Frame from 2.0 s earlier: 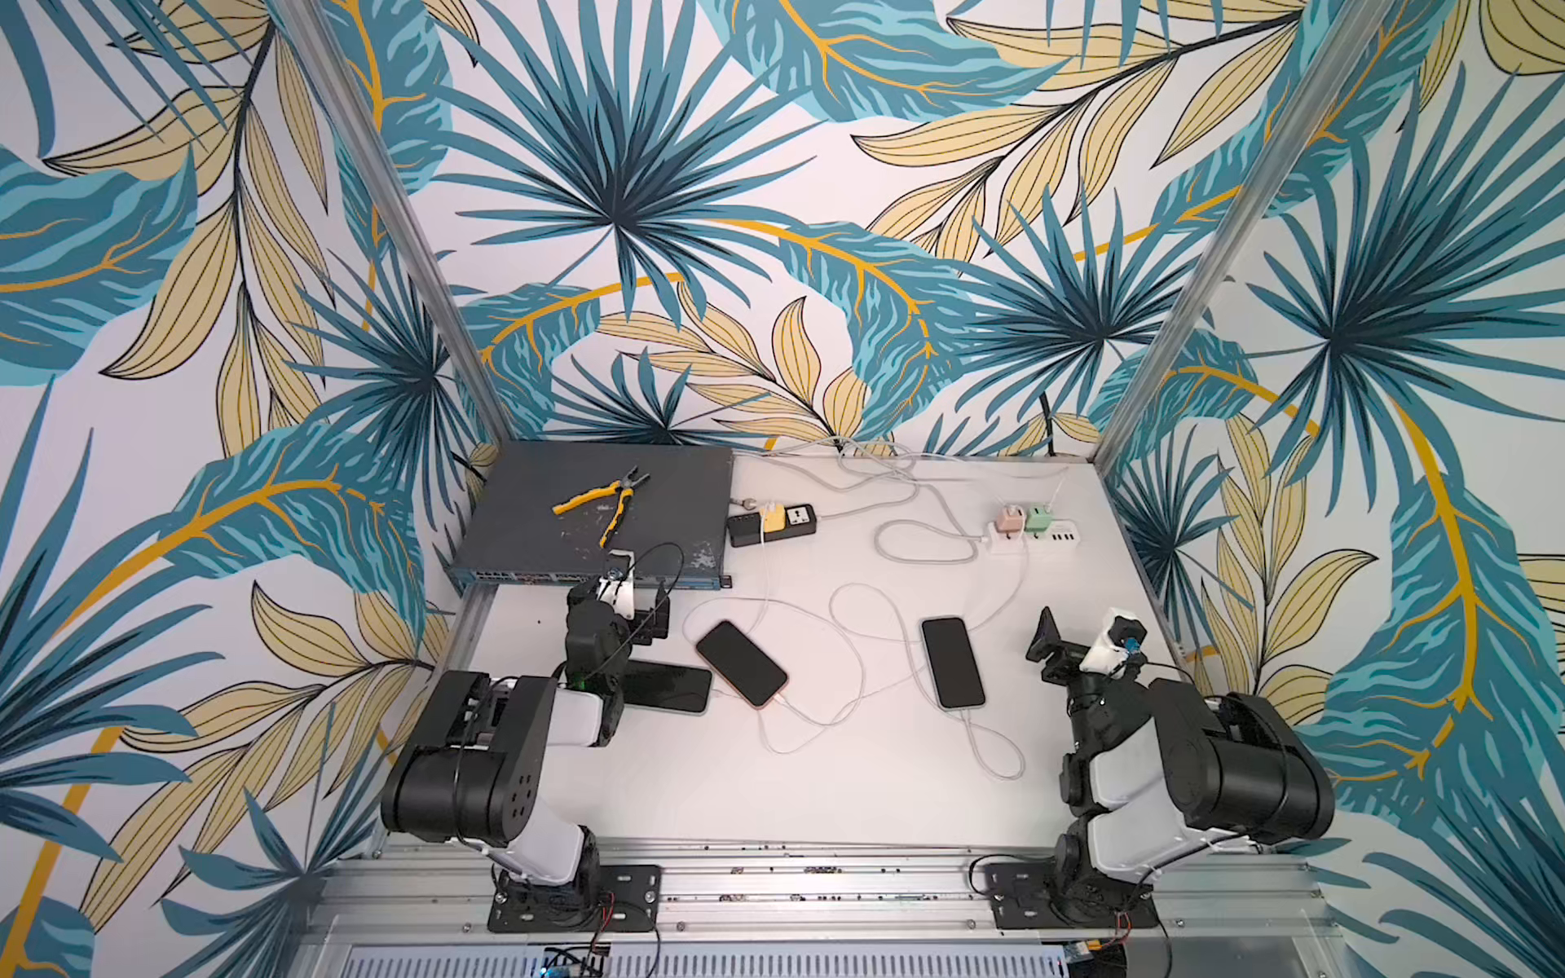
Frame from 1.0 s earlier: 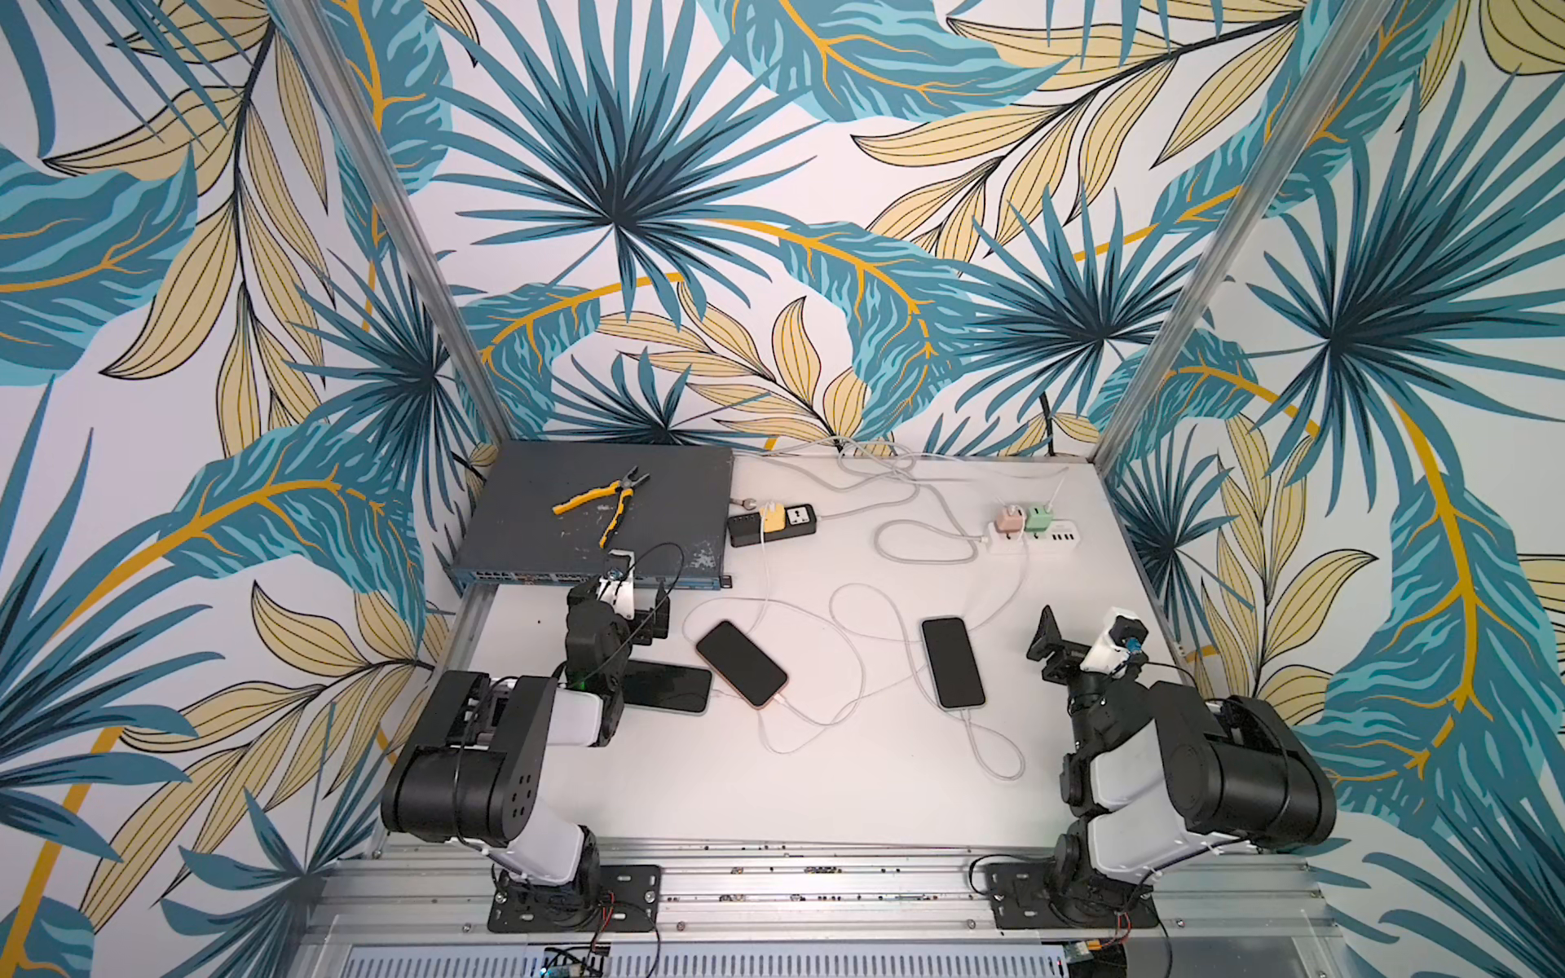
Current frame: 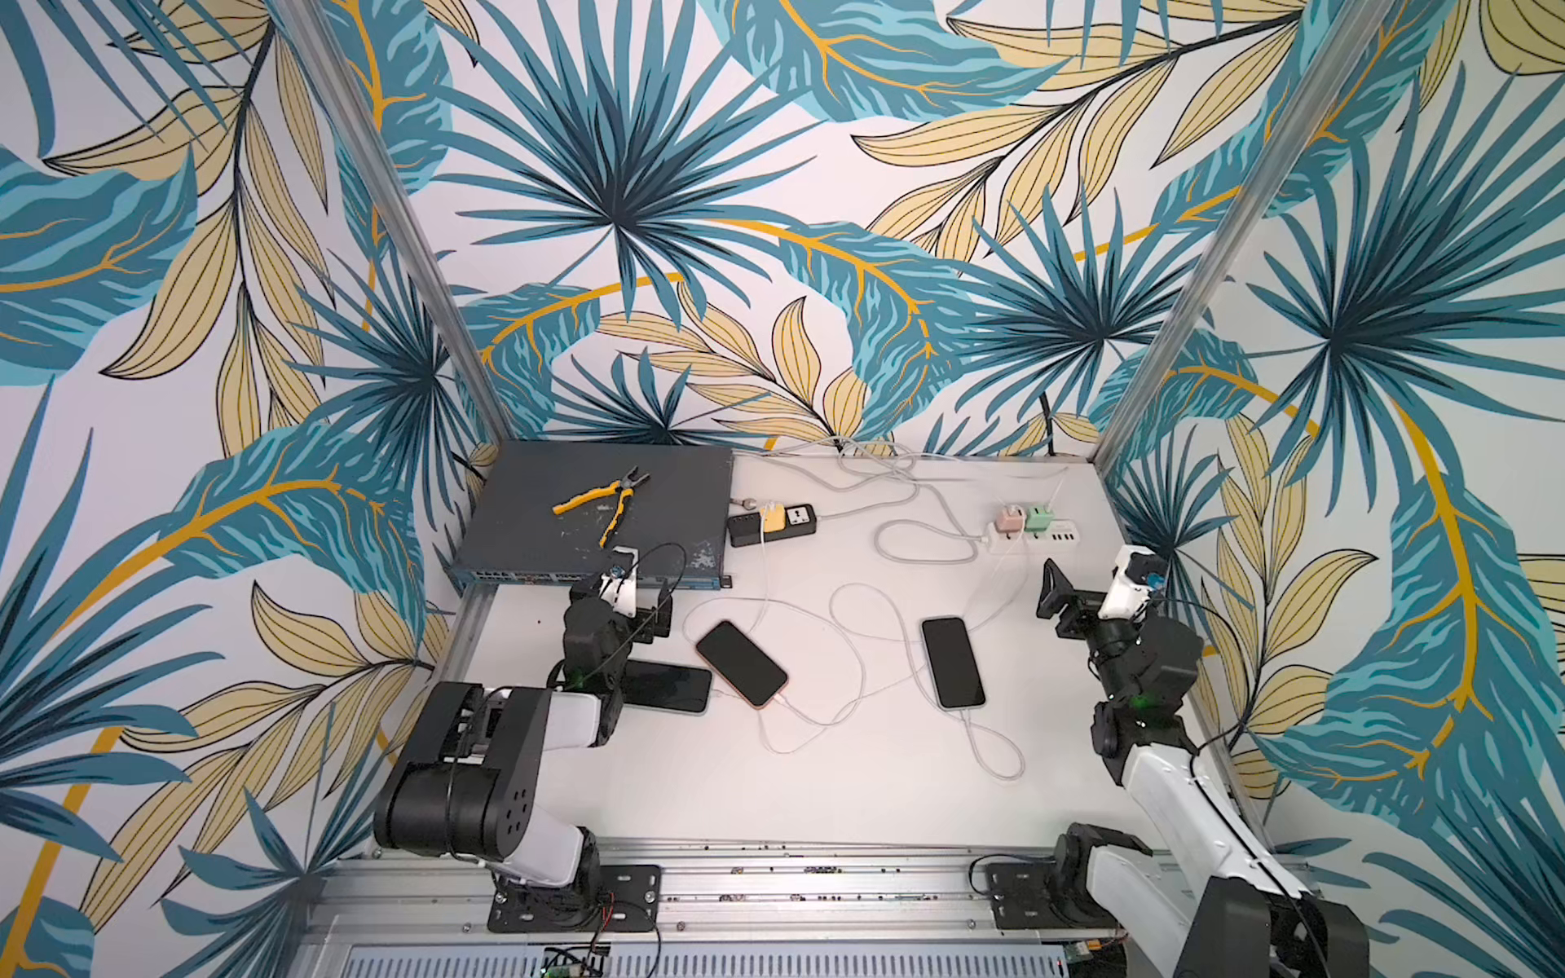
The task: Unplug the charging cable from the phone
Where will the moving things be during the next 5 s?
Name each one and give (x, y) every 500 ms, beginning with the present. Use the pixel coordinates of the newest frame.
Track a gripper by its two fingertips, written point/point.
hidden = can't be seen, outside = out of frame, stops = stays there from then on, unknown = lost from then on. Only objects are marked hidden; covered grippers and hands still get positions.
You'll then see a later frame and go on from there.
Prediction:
phone in pale green case: (951, 663) (951, 663) (951, 663) (951, 663) (951, 663) (951, 663) (951, 663) (947, 649) (932, 597) (879, 564) (851, 553)
white charging cable: (917, 650) (917, 650) (917, 650) (917, 650) (917, 650) (917, 650) (917, 650) (917, 645) (917, 624) (902, 611) (890, 604)
robot's left gripper: (604, 574)/(665, 583) (619, 550)/(677, 566) (645, 545)/(697, 570) (650, 567)/(700, 591) (650, 568)/(700, 592) (650, 568)/(700, 592) (650, 569)/(700, 593) (652, 568)/(702, 592) (686, 544)/(729, 570) (768, 551)/(785, 578) (830, 563)/(829, 586)
robot's right gripper: (1048, 563)/(1113, 570) (990, 563)/(1047, 571) (941, 611)/(997, 614) (926, 652)/(983, 652) (924, 661)/(981, 661) (922, 659)/(980, 657) (918, 657)/(975, 654) (926, 650)/(972, 648) (903, 591)/(945, 582) (853, 540)/(874, 526) (845, 542)/(848, 527)

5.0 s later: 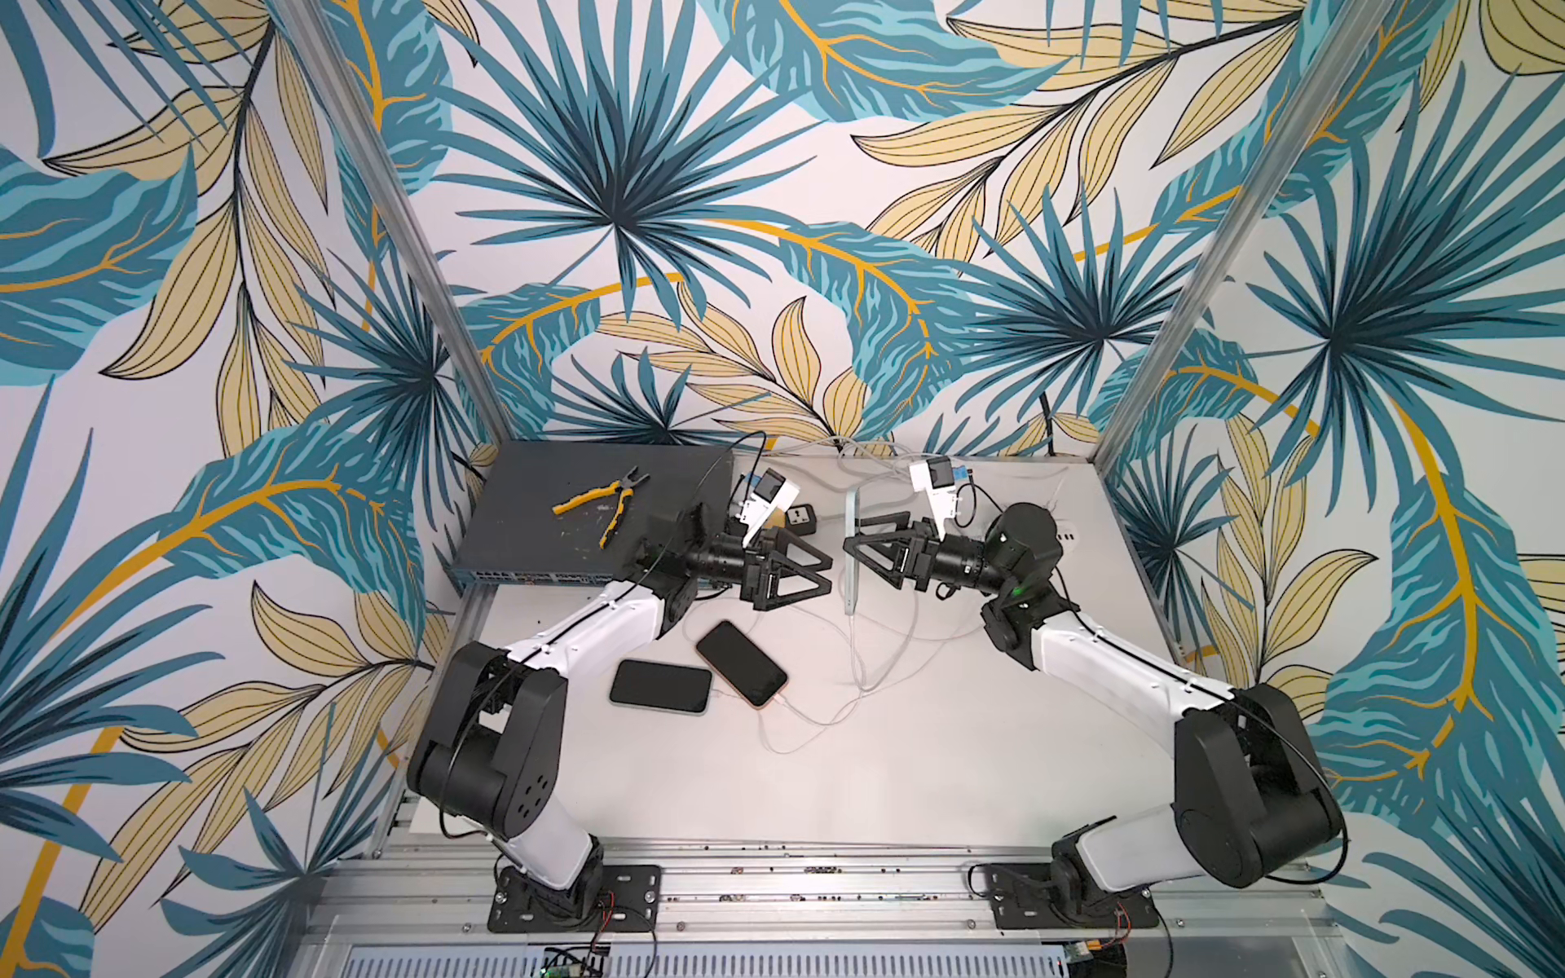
phone in pale green case: (851, 553) (837, 563) (828, 567) (823, 566) (813, 560) (809, 557) stops
robot's right gripper: (845, 542)/(848, 527) (831, 554)/(831, 540) (822, 555)/(824, 542) (819, 557)/(822, 544) (852, 555)/(865, 531) (844, 621)/(855, 601) (820, 646)/(826, 633) (813, 646)/(814, 642) (812, 647)/(813, 645) (814, 654)/(814, 653) (854, 619)/(858, 619)

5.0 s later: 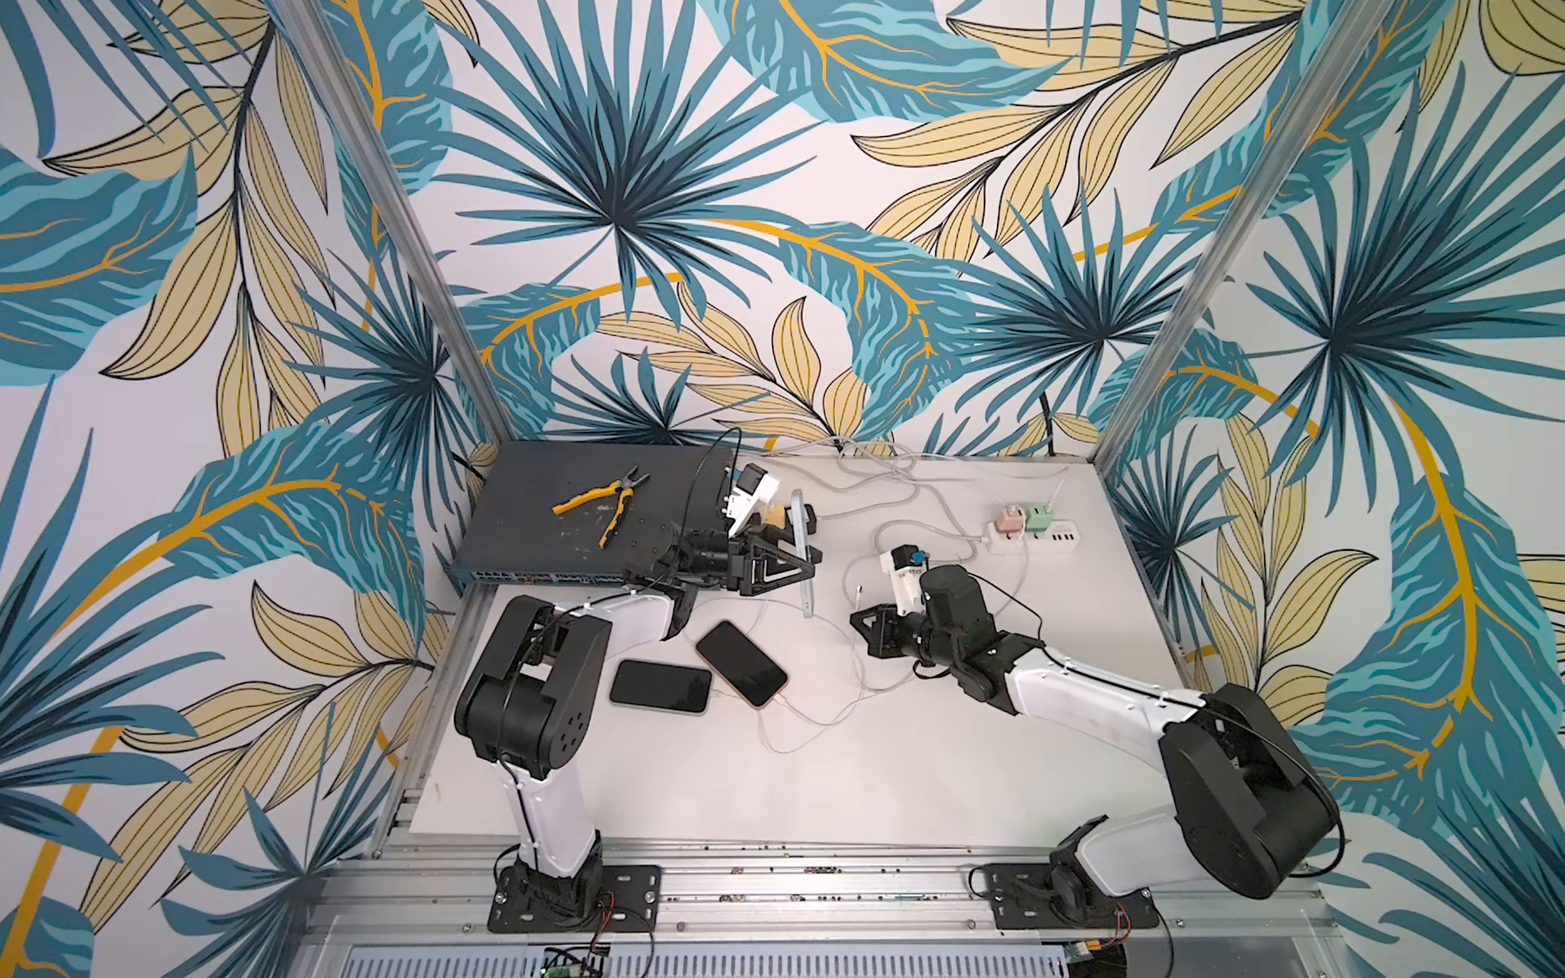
phone in pale green case: (802, 553) (802, 555) (800, 555) (800, 555) (800, 557) (800, 557) (800, 559) (812, 567) (845, 586) (892, 631) (929, 677)
robot's left gripper: (820, 556)/(813, 570) (820, 558)/(813, 572) (820, 558)/(812, 573) (819, 558)/(811, 573) (819, 560)/(811, 575) (819, 560)/(811, 575) (818, 558)/(811, 574) (816, 557)/(805, 581) (792, 548)/(783, 572) (791, 553)/(778, 583) (787, 555)/(773, 584)
robot's right gripper: (851, 619)/(854, 619) (876, 626)/(887, 629) (849, 596)/(886, 590) (832, 609)/(846, 578) (807, 603)/(817, 573) (794, 609)/(805, 582) (793, 606)/(800, 584) (801, 618)/(807, 594) (823, 632)/(848, 618) (875, 664)/(919, 661) (917, 714)/(965, 711)

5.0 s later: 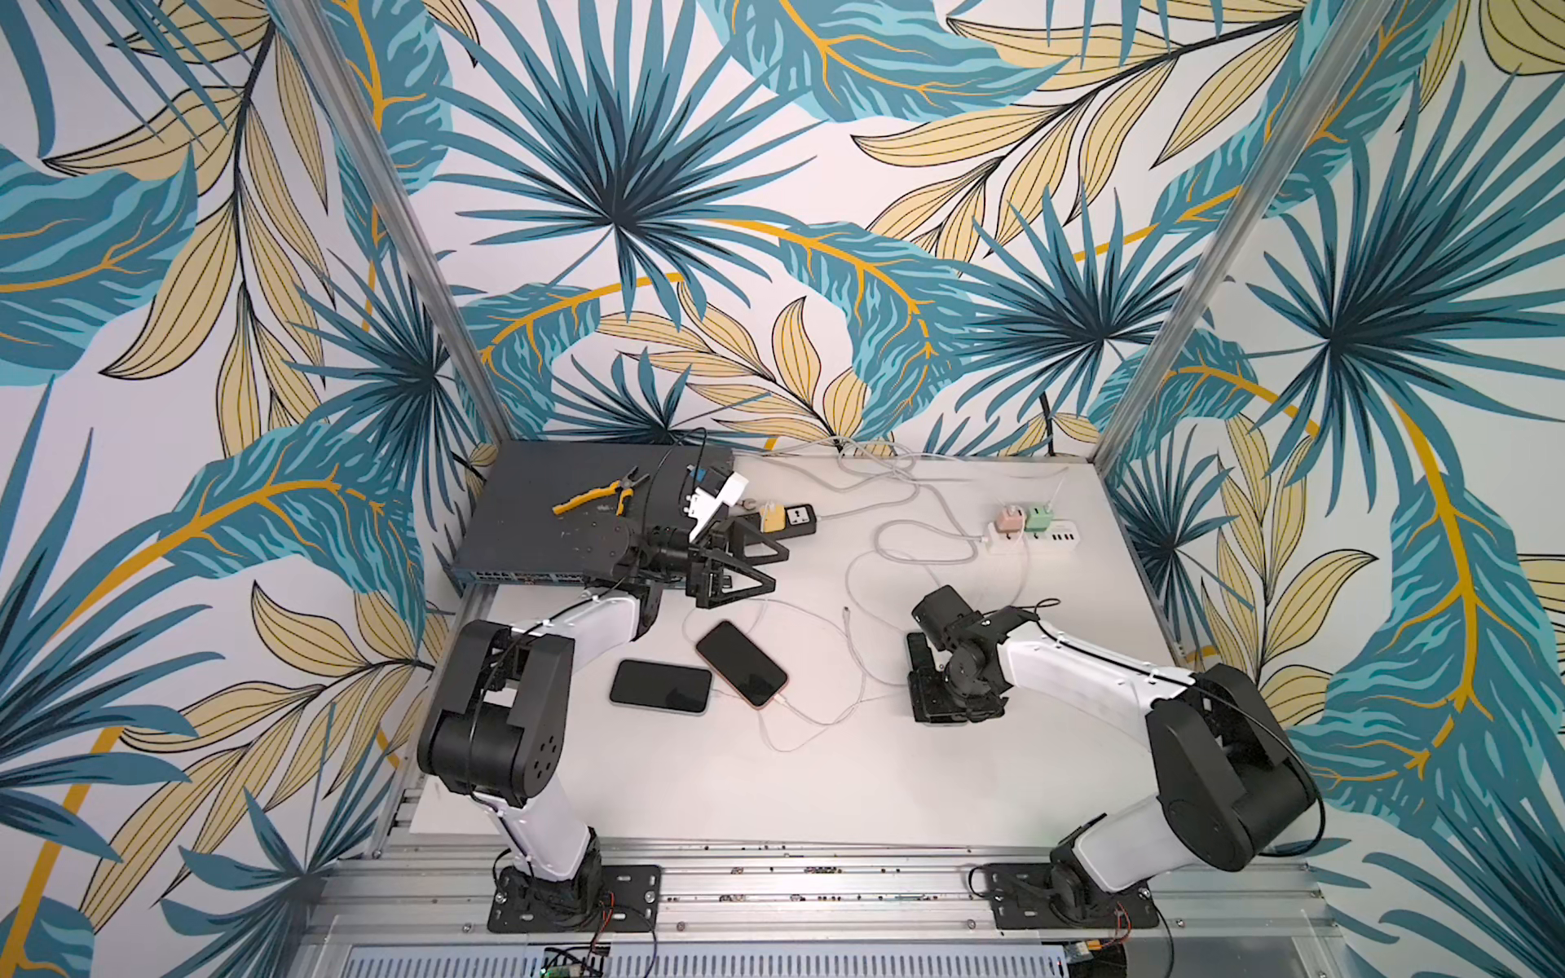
phone in pink case: (741, 663) (741, 663) (741, 663) (741, 663) (741, 663) (741, 663) (741, 663) (743, 663) (751, 655) (761, 614) (759, 593)
robot's left gripper: (787, 555)/(773, 584) (781, 553)/(769, 580) (778, 534)/(770, 554) (729, 534)/(762, 547) (632, 530)/(682, 532) (594, 538)/(645, 529) (593, 539)/(643, 529) (592, 539)/(642, 529) (598, 535)/(646, 528) (626, 529)/(668, 528) (682, 536)/(711, 548)
robot's right gripper: (917, 714)/(965, 711) (910, 717)/(970, 711) (847, 656)/(901, 640) (768, 662)/(816, 633) (719, 661)/(766, 625) (720, 679)/(764, 640) (717, 683)/(759, 644) (724, 680)/(756, 648) (731, 669)/(765, 638) (744, 610)/(777, 593) (745, 599)/(761, 582)

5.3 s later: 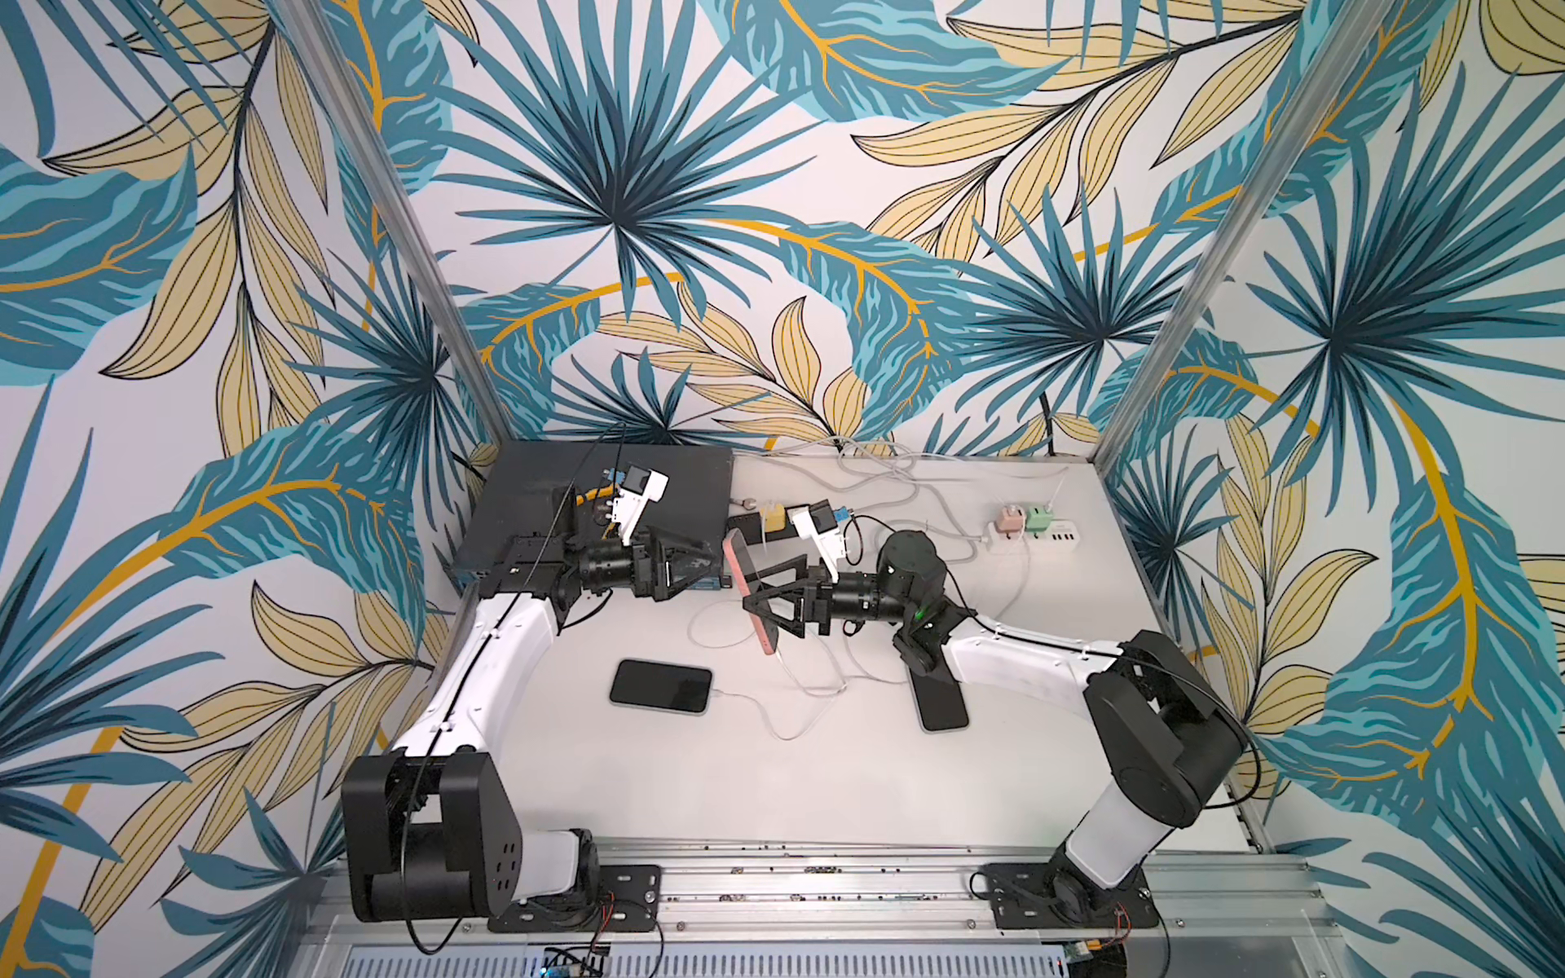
robot's left gripper: (704, 545)/(722, 561) (726, 565)/(731, 590) (729, 571)/(734, 598) (729, 572)/(734, 596) (730, 573)/(734, 592) (726, 569)/(732, 585) (724, 566)/(730, 581) (723, 565)/(729, 580) (720, 563)/(728, 578) stops
robot's right gripper: (744, 601)/(750, 581) (742, 609)/(740, 585) (731, 622)/(729, 598) (729, 625)/(727, 601) (729, 627)/(728, 602) (748, 642)/(749, 614) (760, 667)/(764, 643) (765, 674)/(767, 663) (763, 678)/(764, 673) stops

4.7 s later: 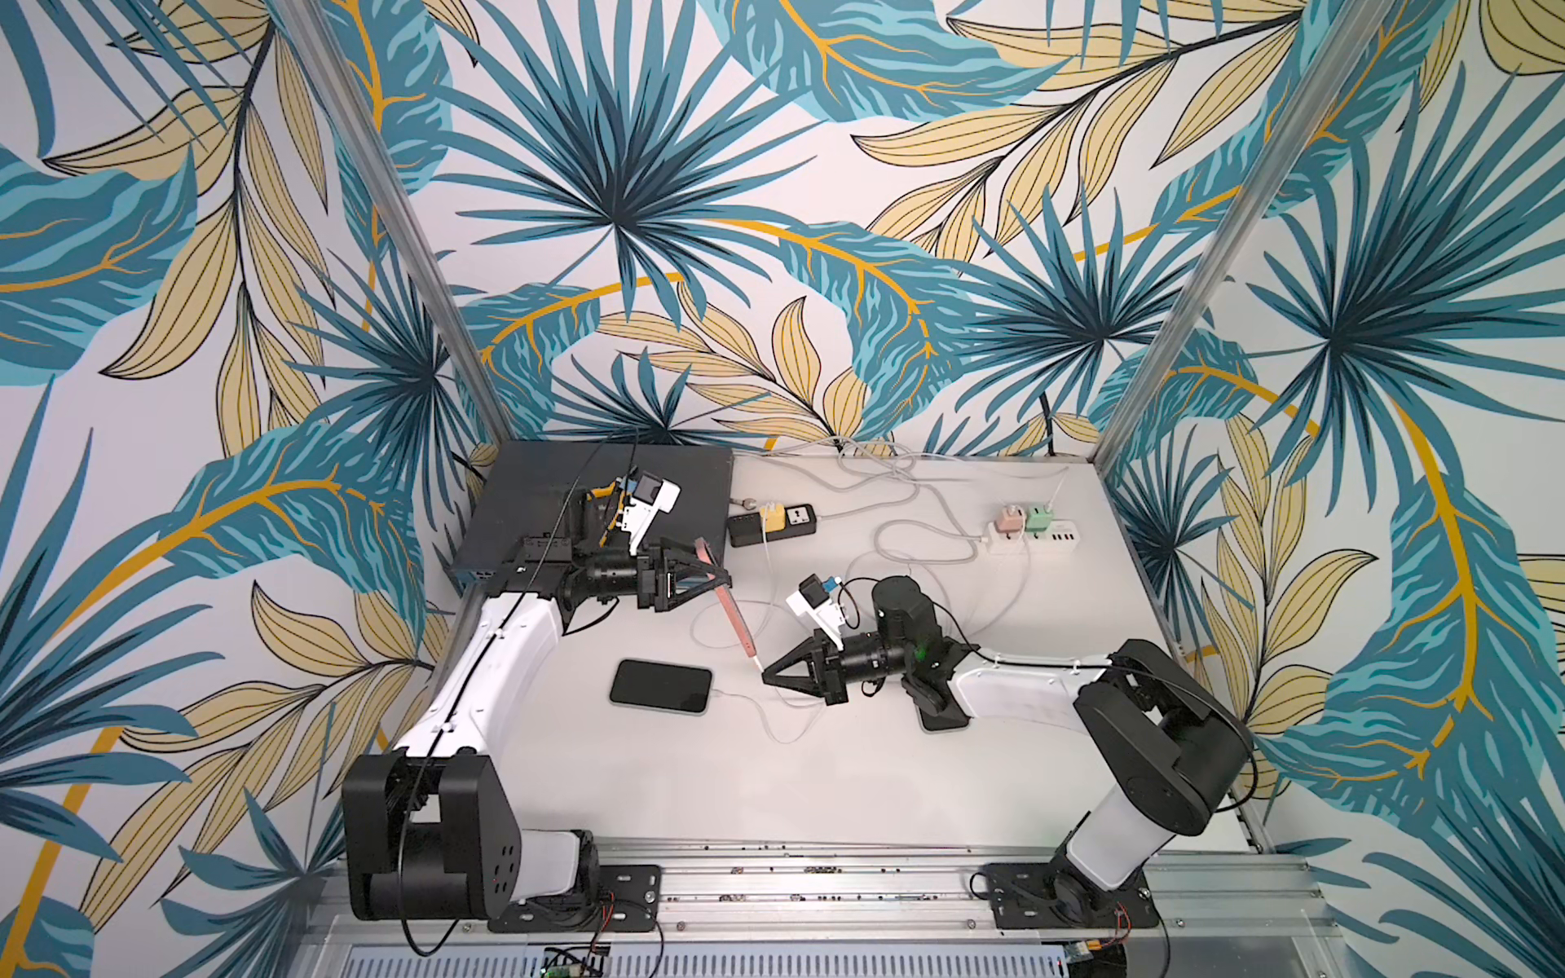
phone in pink case: (726, 597) (721, 594) (721, 594) (721, 594) (721, 597) (721, 597) (721, 601) (721, 602) (721, 603) (727, 608) (762, 616)
robot's left gripper: (717, 559)/(725, 574) (713, 556)/(721, 570) (713, 556)/(721, 570) (712, 557)/(721, 570) (713, 558)/(721, 572) (714, 560)/(720, 574) (714, 563)/(720, 577) (715, 564)/(720, 578) (714, 565)/(720, 579) (710, 563)/(720, 583) (679, 547)/(703, 558)
robot's right gripper: (763, 678)/(763, 677) (769, 669)/(771, 667) (787, 638)/(792, 637) (784, 634)/(805, 633) (768, 616)/(793, 607) (754, 618)/(755, 594) (720, 620)/(723, 590) (715, 628)/(719, 599) (715, 625)/(717, 601) (716, 632)/(721, 609) (742, 632)/(773, 618)

